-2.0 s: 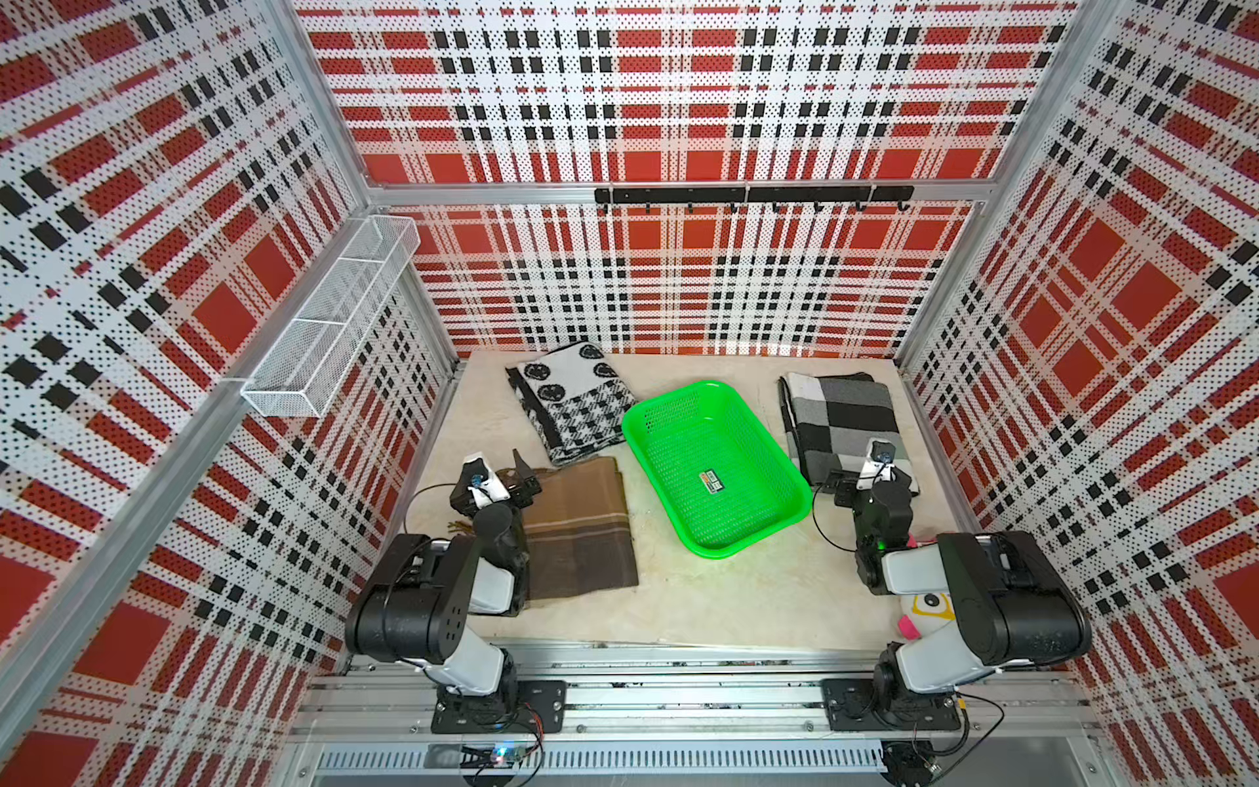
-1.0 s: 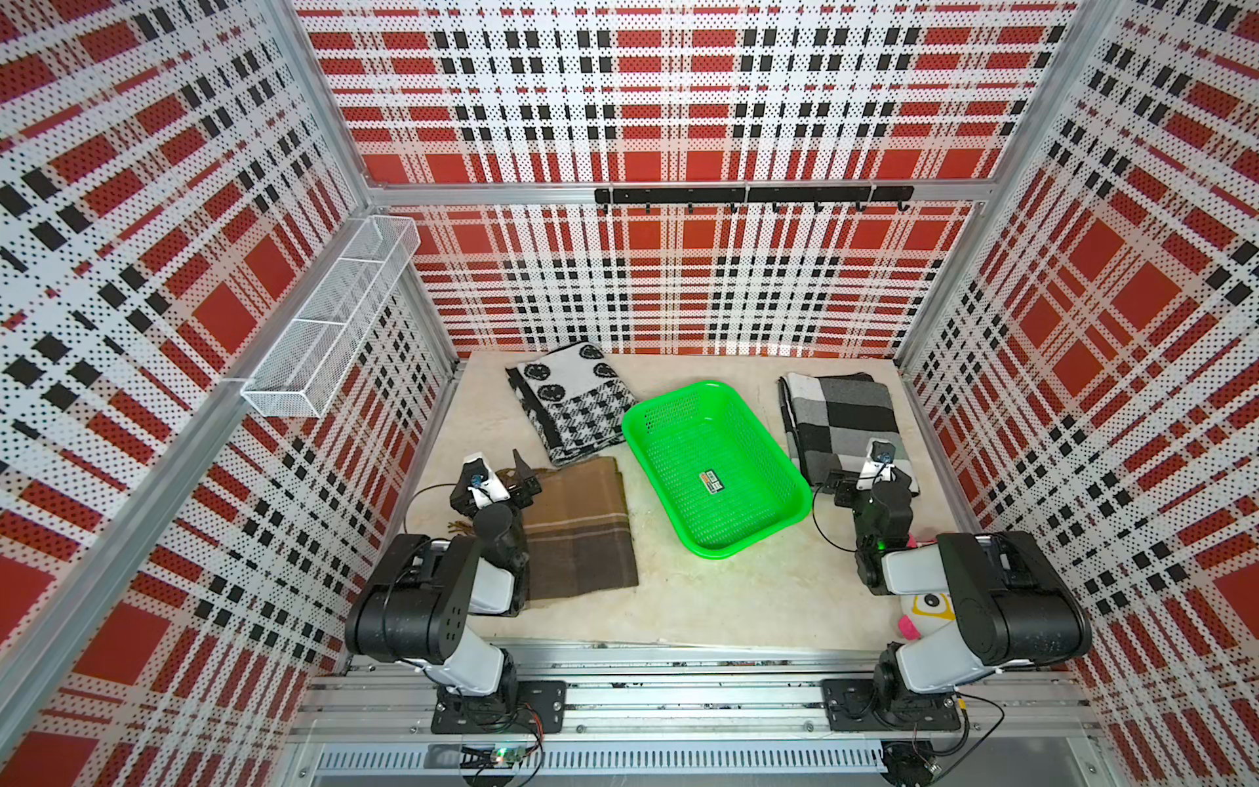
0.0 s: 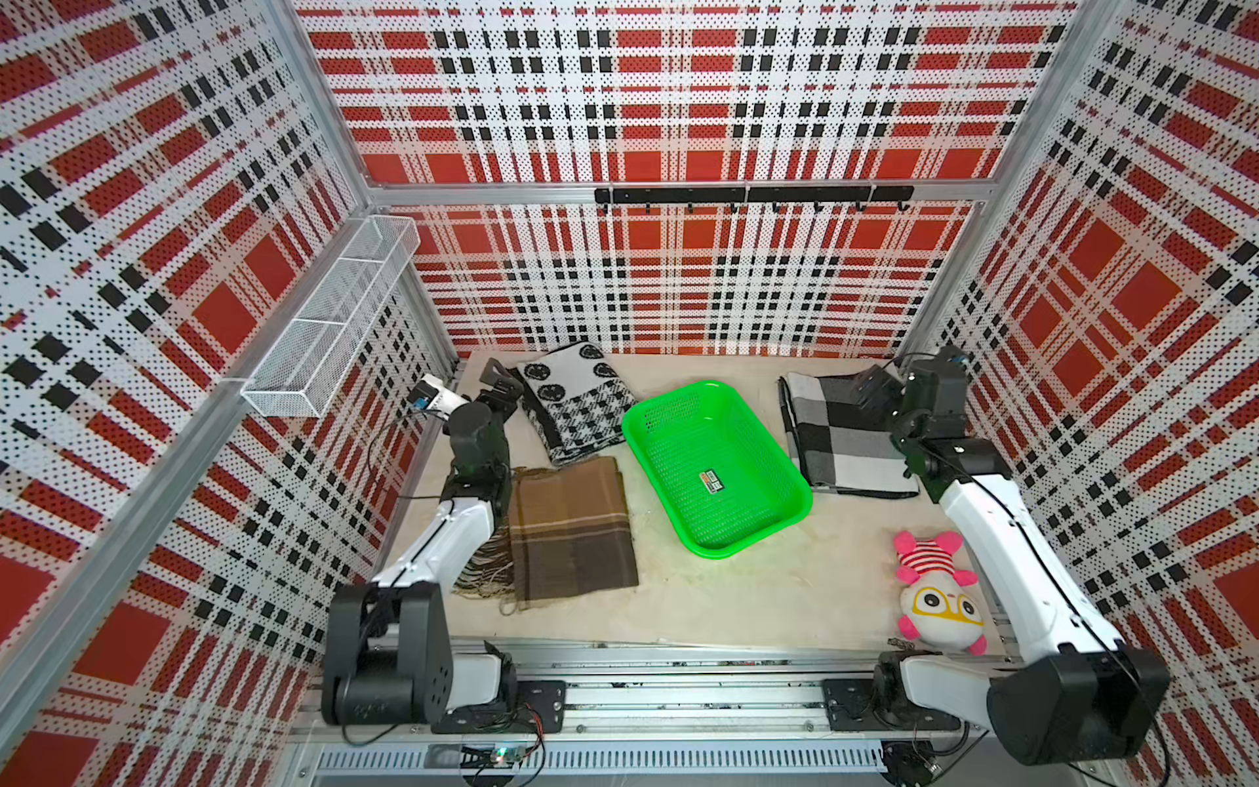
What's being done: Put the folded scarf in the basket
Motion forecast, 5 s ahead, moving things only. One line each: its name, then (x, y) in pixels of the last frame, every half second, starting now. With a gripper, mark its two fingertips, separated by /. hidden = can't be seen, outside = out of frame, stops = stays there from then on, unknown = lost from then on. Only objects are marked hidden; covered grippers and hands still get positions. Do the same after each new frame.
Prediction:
green plastic basket: (714, 468) (712, 466) (707, 460) (706, 458) (711, 470) (724, 488) (718, 475) (715, 445) stops
robot's left gripper: (470, 396)/(498, 361) (569, 447)/(605, 424) (584, 462)/(619, 442) (580, 471)/(615, 451) (571, 478)/(605, 458) (556, 494)/(584, 474) (557, 498)/(584, 479) (558, 495)/(582, 476) (534, 499)/(555, 479) (533, 494)/(551, 477) (521, 502)/(535, 485)
robot's right gripper: (858, 375)/(900, 405) (780, 505)/(812, 524) (754, 525)/(781, 544) (737, 514)/(765, 536) (774, 524)/(784, 532) (822, 526)/(830, 530) (806, 487)/(814, 489) (800, 446)/(807, 446) (796, 437)/(832, 442) (606, 523)/(630, 512) (576, 548)/(595, 536)

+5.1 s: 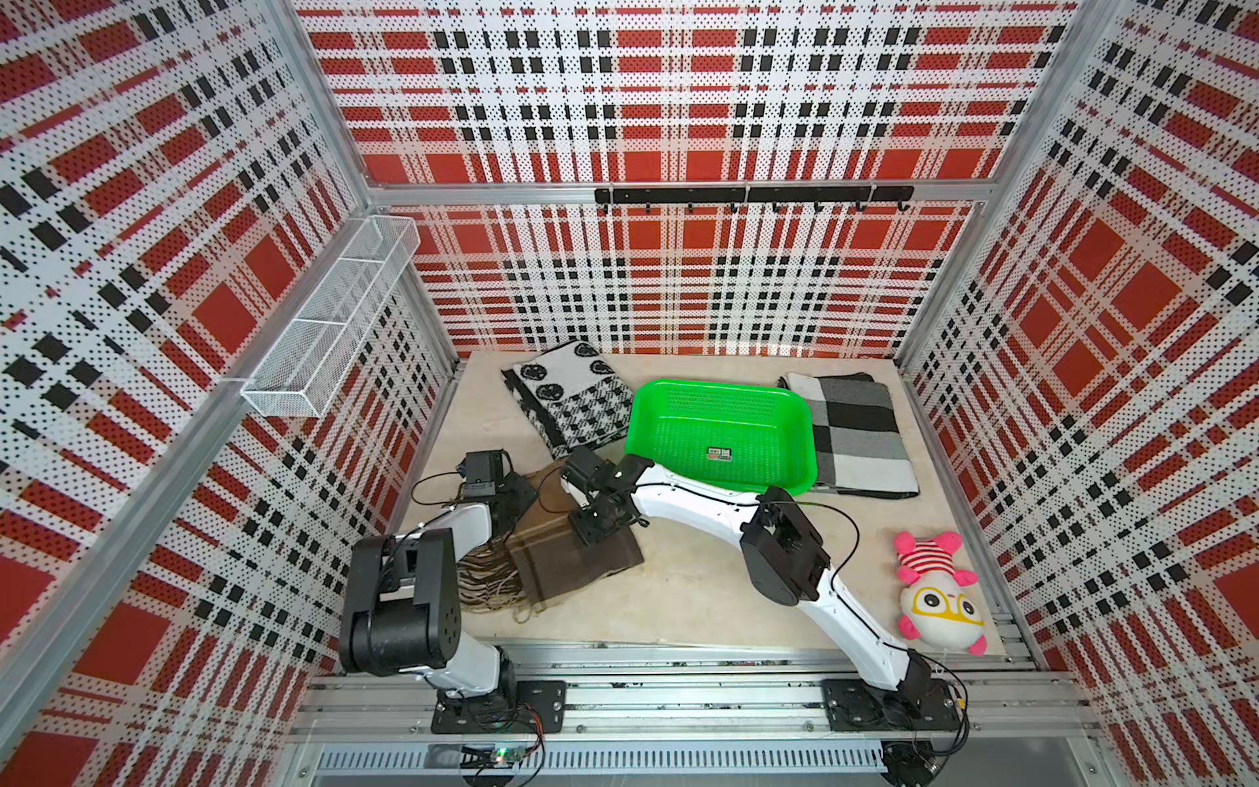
robot's left gripper: (516, 507)/(530, 489) (502, 504)/(521, 479) (507, 462)/(528, 444) (508, 493)/(525, 475) (490, 503)/(504, 482) (477, 492)/(497, 465) (489, 501)/(505, 475) (489, 508)/(512, 474) (492, 502)/(518, 472) (523, 499)/(525, 497) (525, 495)/(526, 494)
robot's right gripper: (578, 538)/(597, 527) (577, 507)/(600, 498) (585, 534)/(612, 528) (587, 548)/(610, 541) (581, 495)/(606, 492) (592, 508)/(624, 512) (579, 522)/(608, 532) (589, 519)/(602, 523) stops

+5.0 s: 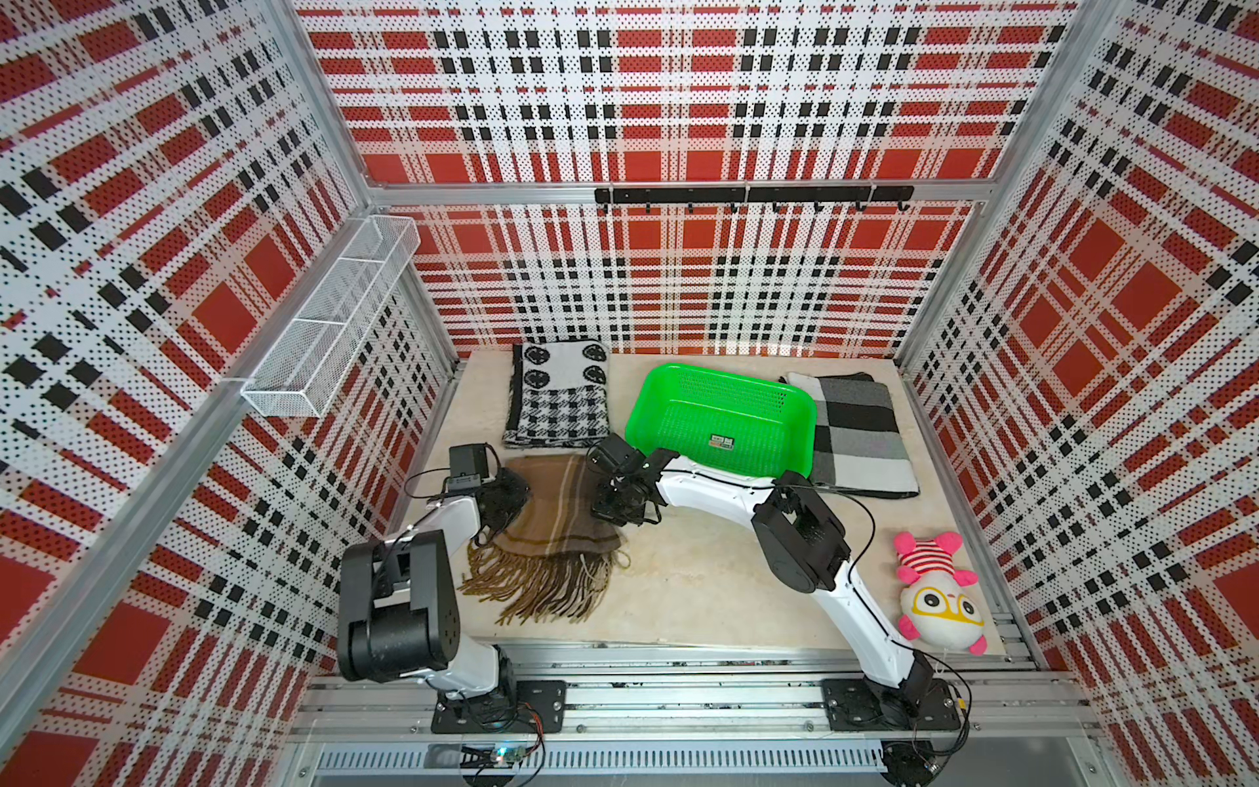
brown fringed plaid scarf: (549, 529) (540, 507) (565, 459) (647, 381) (718, 377) (718, 420) (714, 434) stops
robot's left gripper: (525, 495)/(526, 494) (510, 465)/(511, 463) (517, 416)/(518, 414) (629, 331)/(630, 330) (704, 321)/(705, 319) (689, 403)/(691, 401) (678, 412)/(680, 410) (670, 410)/(679, 404) (667, 368)/(683, 357) (707, 407)/(718, 399) (673, 391)/(683, 381)
robot's right gripper: (598, 518)/(600, 519) (580, 507)/(583, 507) (576, 471)/(578, 472) (678, 386)/(681, 387) (764, 365)/(767, 366) (751, 440)/(753, 441) (751, 452)/(754, 453) (751, 457)/(757, 459) (752, 441)/(776, 451) (761, 436)/(776, 444) (755, 467)/(767, 473)

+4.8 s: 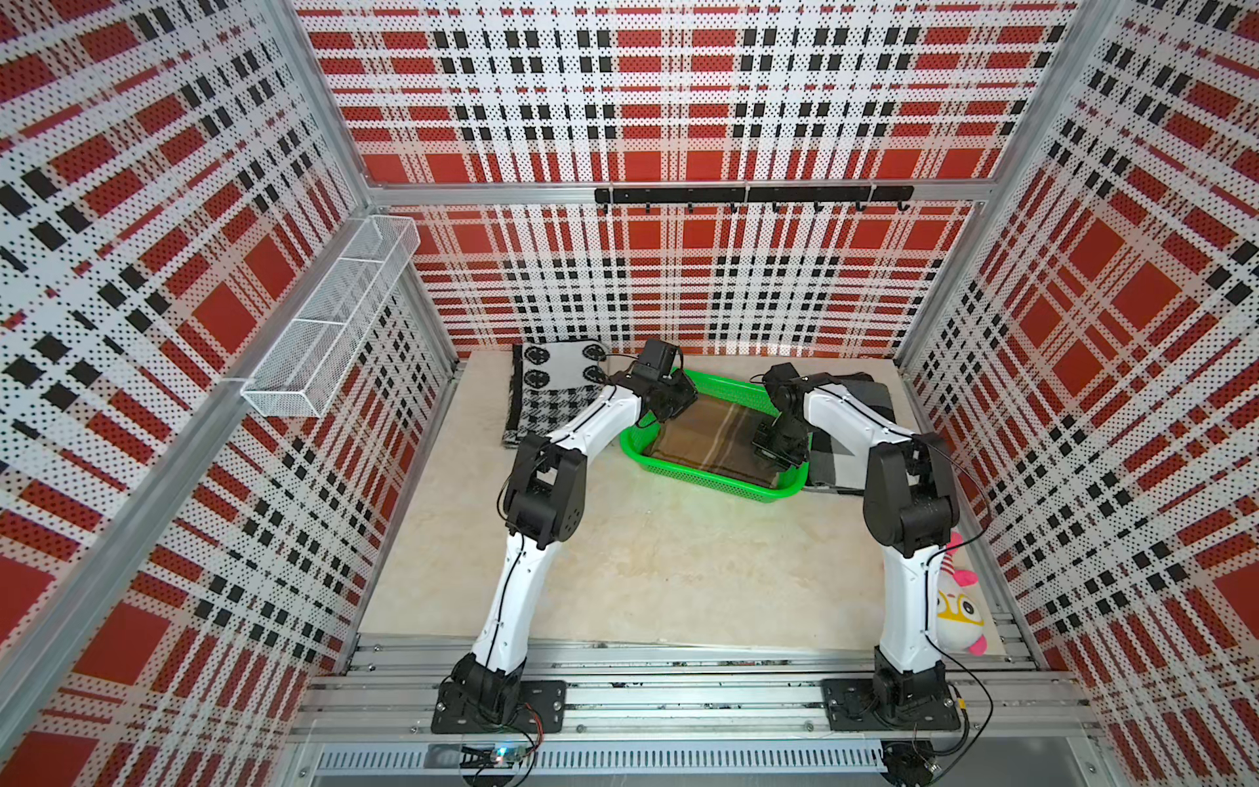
green plastic basket: (718, 433) (718, 433) (718, 433) (718, 433) (718, 433) (718, 434) (718, 436) (718, 444) (714, 443) (693, 428) (671, 412)
brown fringed plaid scarf: (716, 441) (716, 441) (716, 441) (716, 441) (717, 439) (717, 439) (716, 442) (718, 450) (714, 449) (694, 433) (675, 416)
black and white smiley houndstooth scarf: (559, 393) (559, 393) (556, 403) (559, 445) (570, 458) (578, 477) (584, 502) (595, 520) stops
robot's left gripper: (690, 403)/(700, 394) (610, 361)/(619, 349) (551, 391)/(558, 382) (554, 454)/(560, 444) (569, 456)/(576, 444) (555, 433)/(564, 424) (551, 496)/(558, 486) (566, 501)/(572, 492) (554, 429)/(571, 410) (534, 442)/(552, 426) (509, 468)/(526, 451)
robot's right gripper: (756, 464)/(767, 470) (749, 451)/(773, 462) (730, 426)/(758, 435) (698, 439)/(726, 443) (679, 419)/(704, 427) (673, 423)/(694, 434) (689, 485)/(716, 489) (706, 505)/(736, 508) (788, 476)/(819, 492) (778, 468)/(785, 471) (737, 430)/(743, 431)

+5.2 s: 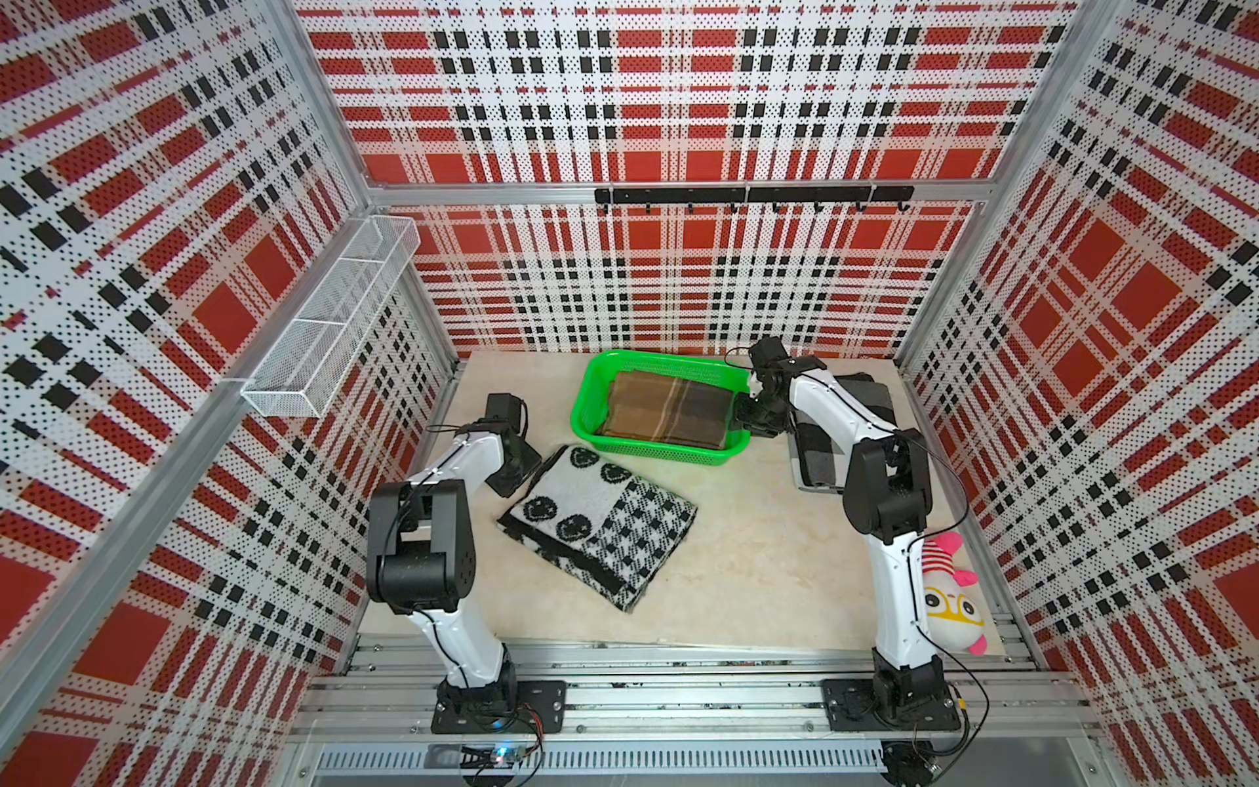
black and white smiley houndstooth scarf: (598, 525) (621, 534) (665, 547) (666, 543) (672, 525) (673, 525) (673, 524) (675, 520) (674, 520) (669, 476) (665, 431)
robot's left gripper: (511, 486)/(527, 469) (543, 522)/(555, 509) (588, 533)/(597, 520) (580, 518)/(594, 501) (574, 514)/(601, 492) (597, 549)/(626, 532) (615, 537)/(627, 530) (622, 526)/(625, 525) (625, 509)/(629, 507) (617, 444)/(620, 442) (626, 377)/(629, 374)
robot's right gripper: (729, 427)/(749, 433) (746, 454)/(778, 467) (741, 540)/(773, 558) (729, 535)/(743, 543) (738, 494)/(762, 504) (733, 524)/(760, 540) (725, 533)/(735, 539) (726, 522)/(729, 524) (720, 521)/(723, 522) (713, 458)/(717, 459) (711, 398)/(714, 399)

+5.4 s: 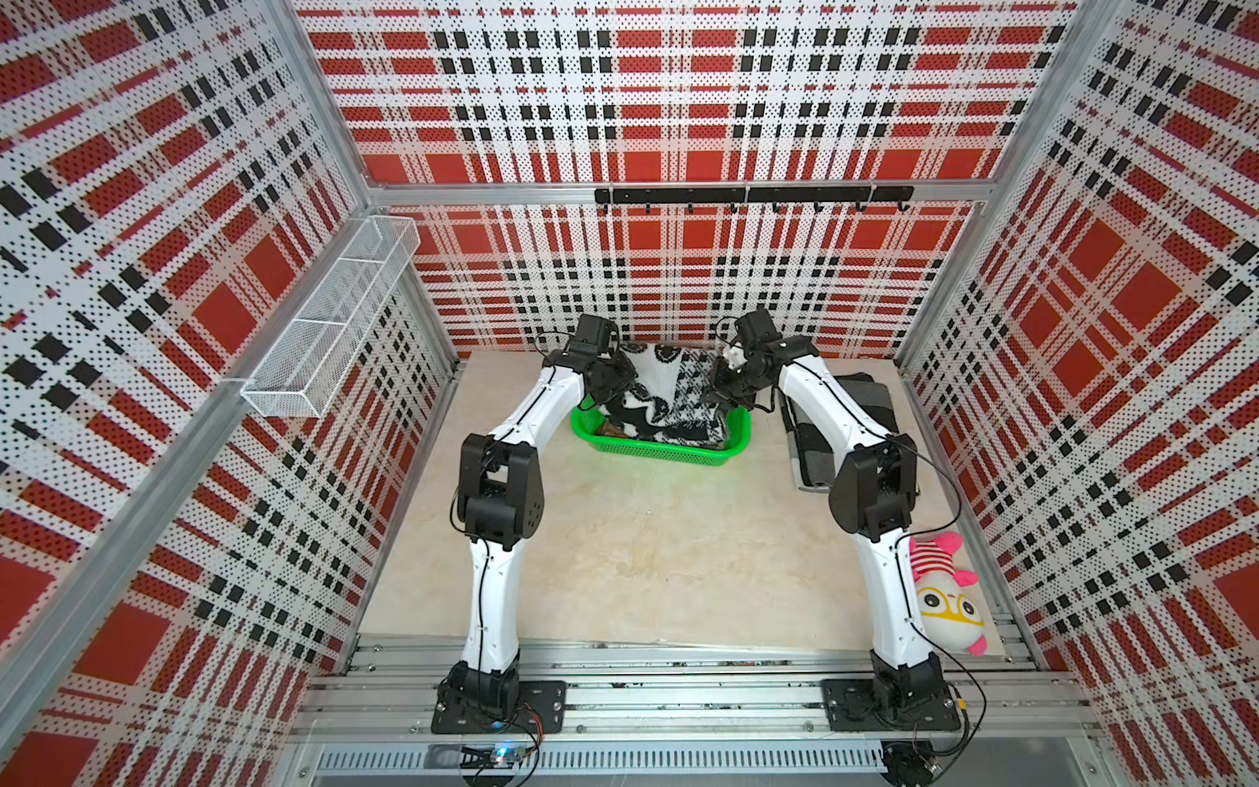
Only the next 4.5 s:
green plastic basket: (663, 405) (661, 407) (661, 409) (653, 431) (637, 447) (616, 464) (604, 468) (599, 468) (593, 468) (588, 468)
black and white smiley houndstooth scarf: (661, 395) (659, 399) (657, 403) (649, 427) (635, 445) (614, 462) (600, 466) (595, 467) stops
robot's left gripper: (630, 382)/(633, 380) (610, 393)/(613, 391) (593, 413)/(608, 402) (580, 443)/(585, 440) (563, 462)/(568, 458) (540, 483)/(546, 479) (513, 486)/(532, 470) (510, 437)/(528, 420) (616, 434)/(634, 423) (584, 452)/(598, 439)
robot's right gripper: (701, 399)/(704, 400) (710, 417)/(712, 418) (701, 418)/(718, 427) (706, 448)/(710, 450) (698, 465)/(701, 466) (680, 482)/(688, 484) (670, 474)/(694, 479) (749, 427)/(769, 436) (808, 398)/(822, 411) (777, 431)/(793, 440)

